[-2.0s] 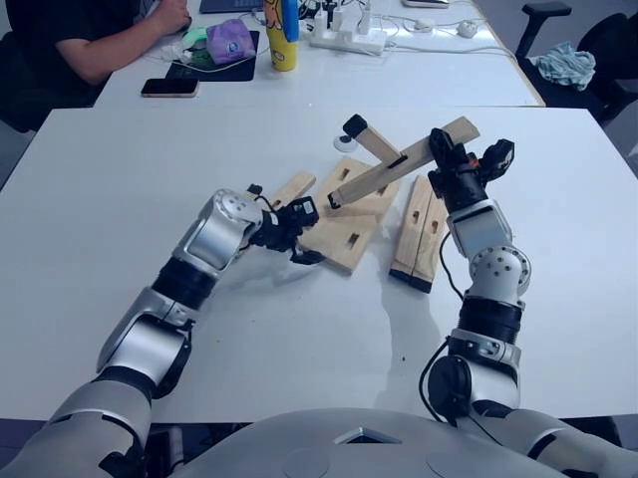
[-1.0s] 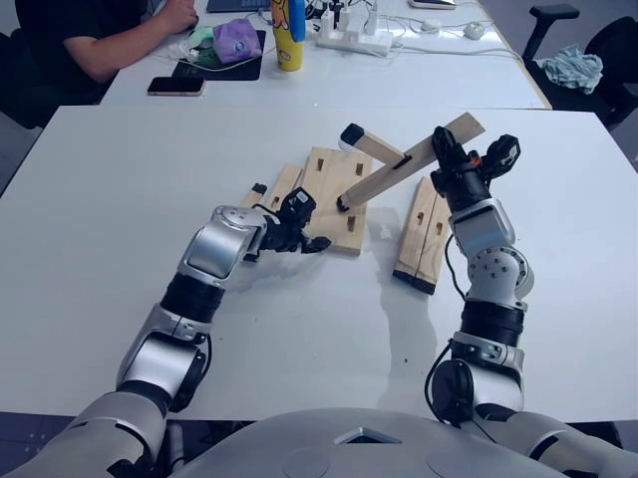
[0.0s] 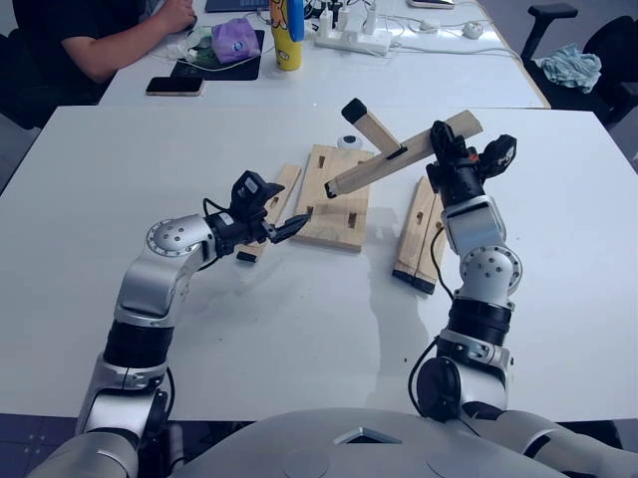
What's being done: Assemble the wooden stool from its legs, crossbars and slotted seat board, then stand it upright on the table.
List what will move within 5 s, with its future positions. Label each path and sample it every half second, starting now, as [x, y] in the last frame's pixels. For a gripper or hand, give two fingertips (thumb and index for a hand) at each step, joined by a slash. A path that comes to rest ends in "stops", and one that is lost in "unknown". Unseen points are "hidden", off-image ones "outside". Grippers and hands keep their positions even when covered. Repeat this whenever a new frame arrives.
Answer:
slotted wooden seat board: [333, 196] [333, 196] [333, 196] [337, 195] [343, 194] [347, 193] [350, 192] [349, 192] stops
long wooden leg: [403, 155] [408, 145] [403, 143] [400, 143] [408, 147] [430, 158] [442, 164] [441, 164] [440, 164] [429, 161] [411, 167]
short black-tipped wooden crossbar: [373, 129] [377, 121] [372, 118] [368, 119] [372, 126] [388, 141] [397, 151] [395, 153] [393, 155] [377, 163] [356, 180]
left gripper: [284, 187]/[310, 216] [277, 202]/[299, 228] [278, 223]/[287, 233] [289, 226]/[291, 230] [303, 220]/[305, 224] [306, 209]/[308, 213] [308, 204]/[311, 207] [310, 205]/[313, 208] [312, 206]/[315, 209] [319, 211]/[321, 214] [333, 219]/[335, 223]
right gripper: [437, 122]/[449, 137] [441, 111]/[452, 127] [436, 108]/[447, 124] [432, 106]/[444, 124] [439, 109]/[451, 126] [459, 119]/[471, 136] [469, 126]/[483, 142] [466, 126]/[481, 141] [464, 126]/[478, 140] [445, 123]/[465, 137] [414, 137]/[438, 146]

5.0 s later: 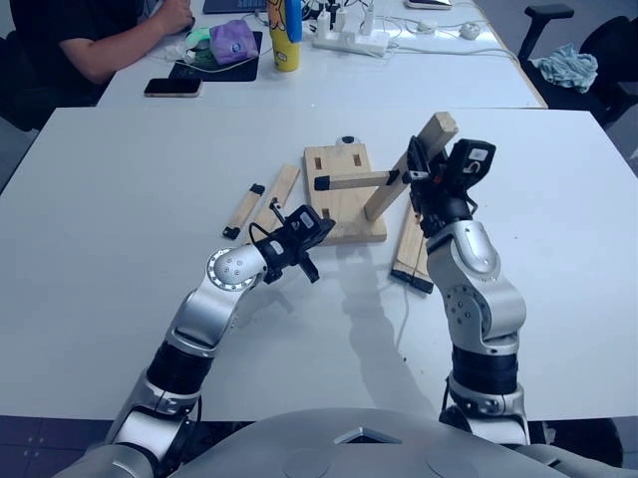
long wooden leg: [414, 228] [410, 228] [413, 228] [414, 228] [414, 228] [414, 228] [415, 229] [413, 229] [409, 228] [408, 228] [454, 159]
long wooden leg: [433, 239] [429, 238] [432, 239] [433, 239] [433, 239] [433, 239] [449, 235] stops
left gripper: [333, 219]/[335, 223] [334, 218]/[336, 222] [331, 219]/[333, 223] [322, 225]/[324, 228] [322, 223]/[324, 226] [319, 224]/[321, 227] [318, 221]/[320, 224] [320, 225]/[322, 228] [320, 224]/[322, 227] [321, 220]/[324, 223] [328, 214]/[335, 221]
right gripper: [414, 137]/[438, 146] [408, 133]/[433, 142] [404, 107]/[450, 131] [474, 176]/[511, 180] [405, 239]/[431, 239] [404, 246]/[428, 246] [407, 219]/[434, 217] [395, 244]/[423, 243] [400, 257]/[427, 253] [396, 248]/[421, 246] [439, 187]/[466, 188]

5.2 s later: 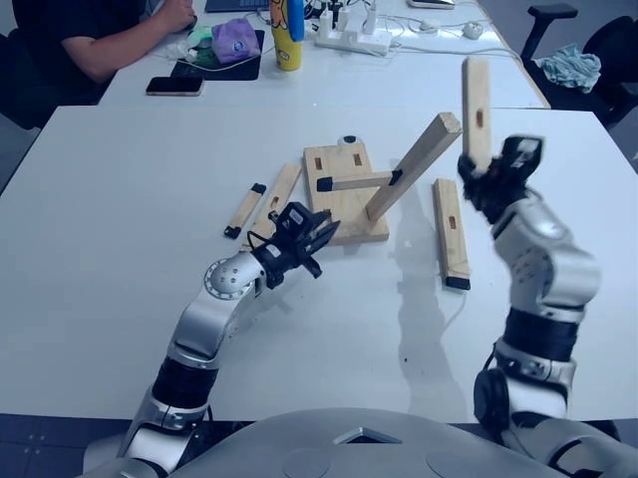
long wooden leg: [413, 166] [413, 166] [414, 166] [413, 166] [413, 166] [413, 166] [413, 166] [413, 166] [413, 166] [420, 165] [427, 163]
short black-tipped wooden crossbar: [358, 180] [358, 180] [358, 180] [358, 180] [358, 180] [358, 180] [358, 180] [358, 180] [358, 180] [366, 181] [374, 182]
long wooden leg: [477, 124] [533, 62] [438, 153] [389, 219] [376, 248] [374, 252] [322, 227] [256, 195] [236, 166] [248, 169] [260, 171]
left gripper: [331, 211]/[341, 221] [359, 222]/[383, 243] [353, 206]/[372, 227] [346, 211]/[365, 229] [351, 210]/[364, 228] [350, 216]/[359, 230] [306, 199]/[318, 214] [252, 175]/[268, 194] [237, 148]/[255, 172] [249, 151]/[267, 175] [261, 153]/[279, 177]
right gripper: [462, 157]/[488, 159] [525, 83]/[543, 91] [462, 202]/[477, 193] [426, 270]/[432, 249] [415, 291]/[415, 265] [413, 294]/[413, 268] [381, 280]/[387, 259] [341, 263]/[354, 247] [311, 244]/[317, 237] [324, 233]/[330, 228] [337, 223]/[343, 219]

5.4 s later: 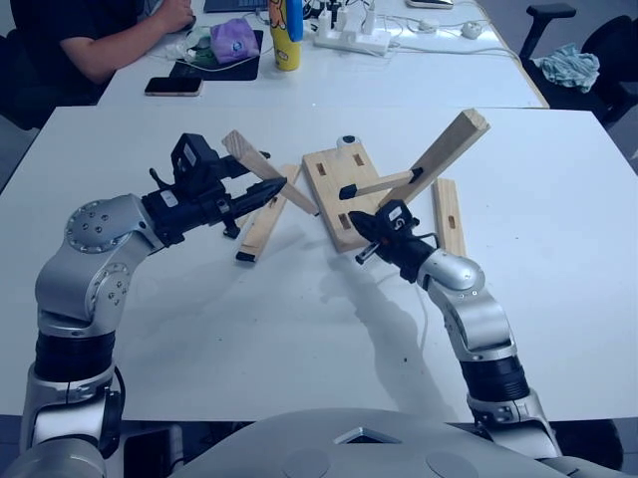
slotted wooden seat board: [351, 195] [351, 195] [351, 195] [351, 196] [353, 198] [354, 200] [356, 203] [357, 203] [360, 204] [363, 204] [368, 203]
long wooden leg: [433, 162] [432, 163] [432, 163] [433, 164] [435, 167] [436, 171] [437, 175] [440, 177] [443, 178] stops
short black-tipped wooden crossbar: [380, 183] [380, 184] [380, 184] [381, 185] [384, 186] [384, 188] [383, 191] [385, 191] [388, 190] stops
long wooden leg: [269, 173] [285, 179] [300, 185] [315, 188] [328, 187] [330, 188] [329, 189] [331, 188] [334, 183] [339, 186] [340, 188]
left gripper: [270, 155]/[288, 179] [285, 160]/[300, 184] [299, 165]/[312, 189] [315, 169]/[326, 193] [332, 170]/[343, 195] [333, 171]/[344, 195] [330, 171]/[341, 195] [333, 170]/[344, 193] [336, 167]/[347, 190] [342, 172]/[351, 196] [344, 175]/[353, 199]
right gripper: [348, 214]/[353, 211] [353, 217]/[357, 213] [358, 219]/[361, 215] [361, 222]/[364, 217] [363, 223]/[366, 218] [360, 226]/[363, 221] [357, 229]/[360, 224] stops

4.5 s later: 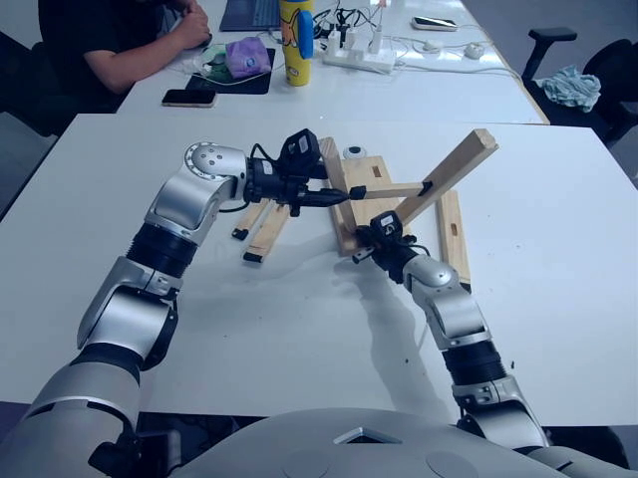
long wooden leg: [445, 179] [445, 180] [444, 179] [444, 176] [449, 179] [449, 179] [440, 174] [433, 171] [432, 170] stops
left gripper: [342, 172]/[351, 196] [344, 175]/[353, 199] [345, 175]/[353, 198] [348, 170]/[356, 192] [353, 173]/[360, 194] [353, 174]/[360, 196] [349, 175]/[358, 196] [345, 175]/[356, 196] [340, 176]/[352, 198] [308, 175]/[325, 200] [336, 69]/[348, 80]
hand on the left: [196, 13]/[206, 22] [196, 13]/[206, 22] [196, 13]/[206, 22] [196, 13]/[206, 22] [196, 13]/[206, 22] [196, 13]/[206, 22] [191, 13]/[201, 22] [187, 14]/[197, 22] [185, 14]/[195, 22] stops
hand on the right: [188, 10]/[200, 15] [188, 10]/[200, 15] [188, 10]/[200, 15] [188, 10]/[200, 15] [188, 10]/[200, 15] [188, 10]/[200, 15] [183, 10]/[195, 15] [179, 11]/[191, 16] [177, 11]/[189, 16] stops

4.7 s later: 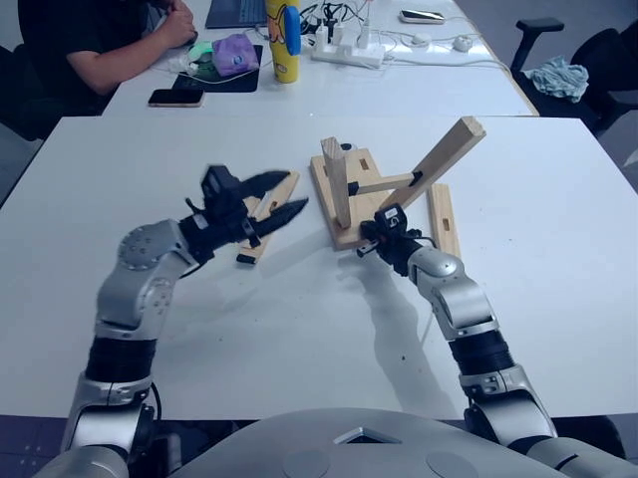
short black-tipped wooden crossbar: [384, 183] [381, 184] [377, 182] [374, 180] [374, 180] [374, 180] [380, 180] [382, 179] [376, 178] [369, 177] [369, 177]
long wooden leg: [338, 182] [336, 183] [332, 179] [328, 176] [328, 176] [327, 175] [331, 173] [333, 172] [326, 170] [318, 167] [318, 167]
left gripper: [291, 172]/[309, 199] [366, 0]/[374, 0] [381, 75]/[388, 77] [394, 134]/[399, 138] outside [297, 20]/[303, 22] [257, 81]/[262, 82] [292, 179]/[296, 181] [295, 172]/[299, 173] [291, 156]/[296, 157] [225, 65]/[231, 66]
right gripper: [360, 227]/[363, 222] [359, 228]/[362, 223] [356, 227]/[359, 222] [354, 226]/[357, 221] [352, 225]/[355, 220] [351, 223]/[354, 219] [349, 204]/[353, 200] [403, 228]/[407, 225] [408, 216]/[412, 212] [407, 198]/[412, 194] [505, 111]/[511, 111]

